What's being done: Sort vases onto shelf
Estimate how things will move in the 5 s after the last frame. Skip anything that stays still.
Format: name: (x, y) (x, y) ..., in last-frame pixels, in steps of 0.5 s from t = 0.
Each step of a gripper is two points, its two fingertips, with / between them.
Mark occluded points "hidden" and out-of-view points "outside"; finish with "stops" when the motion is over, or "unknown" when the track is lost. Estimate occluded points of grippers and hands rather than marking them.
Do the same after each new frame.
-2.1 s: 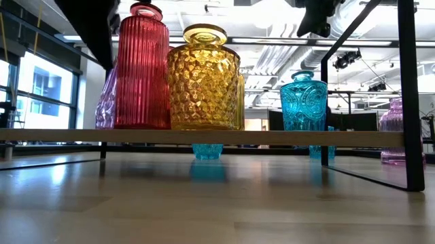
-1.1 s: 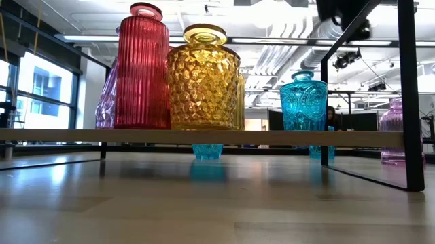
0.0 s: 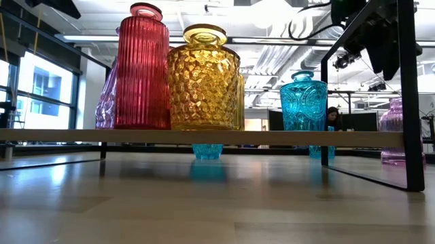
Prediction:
pink ribbed glass vase: (402, 134) (406, 132) (403, 133) (361, 97) (309, 51) (268, 15) hidden hidden hidden (64, 7) (70, 13)
robot's left gripper: (81, 18)/(81, 18) (81, 18)/(81, 18) (84, 16)/(84, 16) (83, 16)/(83, 16) (83, 16)/(83, 16) (83, 16)/(83, 16) (78, 20)/(78, 20) (80, 16)/(80, 16) (72, 10)/(72, 10) outside outside
robot's right gripper: (377, 74)/(386, 80) (390, 91)/(400, 96) (389, 104)/(398, 107) (394, 105)/(395, 105) (360, 51)/(361, 51) outside outside outside outside outside outside

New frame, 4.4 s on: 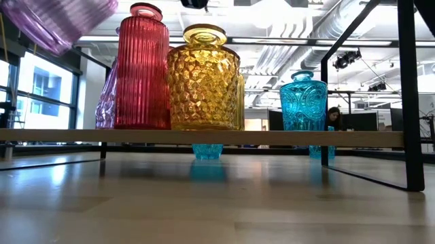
pink ribbed glass vase: (63, 5) (71, 12) (67, 18) (64, 37) (64, 38) (73, 46) (79, 49) (81, 44) (75, 49) (76, 58) (77, 58)
robot's left gripper: outside outside outside (50, 4)/(50, 4) (28, 19)/(28, 19) (25, 41)/(25, 41) (32, 51)/(32, 51) (34, 49)/(34, 49) (33, 48)/(33, 48) (30, 60)/(30, 60) (36, 58)/(36, 58)

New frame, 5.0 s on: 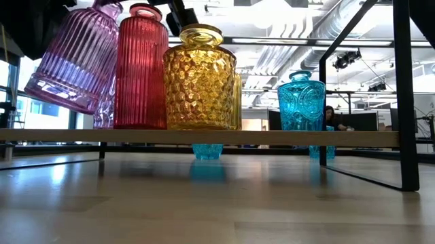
pink ribbed glass vase: (77, 58) (83, 73) stops
blue tapered star-pattern vase: (207, 125) (207, 125) (207, 125) (207, 125) (207, 125) (207, 125) (207, 125) (207, 125) (206, 126) (204, 127) (212, 117)
robot's left gripper: (36, 58)/(36, 58) (37, 57)/(37, 57) (42, 57)/(42, 57) outside outside (108, 15)/(108, 15) (104, 23)/(104, 23) stops
robot's right gripper: outside outside outside outside (206, 22)/(212, 28) (221, 68)/(224, 71) (233, 97)/(236, 100) (207, 104)/(211, 107) (206, 114)/(210, 117) (212, 123)/(213, 124) (220, 115)/(221, 116)

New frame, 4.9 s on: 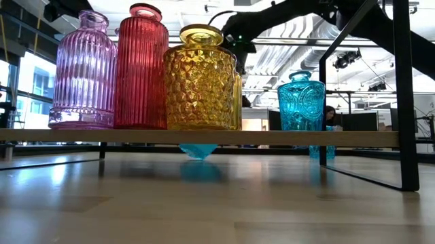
pink ribbed glass vase: (84, 73) (84, 73) (84, 73) (84, 73) (84, 73) (88, 73) (106, 73) stops
blue tapered star-pattern vase: (206, 126) (237, 79) (247, 25) (251, 3) (263, 8) (311, 19) (328, 19) (321, 38) (338, 68) (338, 74) (339, 79)
wooden shelf with black frame: (198, 136) (198, 136) (198, 136) (198, 136) (198, 136) (202, 136) (222, 136) stops
robot's right gripper: (215, 120)/(216, 121) (239, 73)/(239, 74) (258, 9)/(259, 10) outside outside outside/(326, 0) outside (322, 15)/(323, 17) (332, 37)/(332, 39) (329, 52)/(329, 53) (332, 52)/(331, 53)

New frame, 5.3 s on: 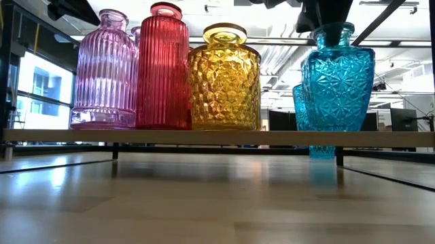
blue diamond-pattern vase: (322, 139) (322, 139) (322, 139) (322, 139) (322, 139) (322, 139) (322, 139) (322, 139) (322, 139) (322, 138) (315, 123)
robot's right gripper: (333, 50)/(331, 55) (339, 45)/(336, 52) (335, 30)/(332, 38) (325, 28)/(324, 34) (270, 36)/(274, 38) (287, 68)/(290, 70) (322, 104)/(326, 105) (321, 112)/(326, 113) (320, 122)/(325, 122) (321, 127)/(324, 127) (315, 115)/(315, 115)

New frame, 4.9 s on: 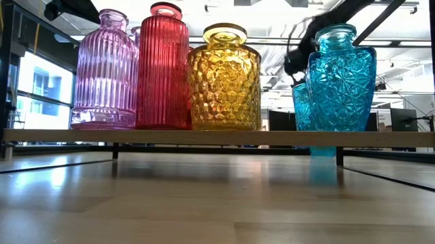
blue diamond-pattern vase: (323, 136) (281, 70) (253, 7) (258, 0) (316, 0) (344, 4) (349, 22) (348, 49) (346, 72) (353, 74) (355, 74)
robot's right gripper: (322, 123)/(322, 124) (291, 63)/(291, 63) outside outside outside outside outside (352, 8)/(352, 8) (347, 36)/(348, 36) (348, 39)/(350, 41) (351, 35)/(354, 38)

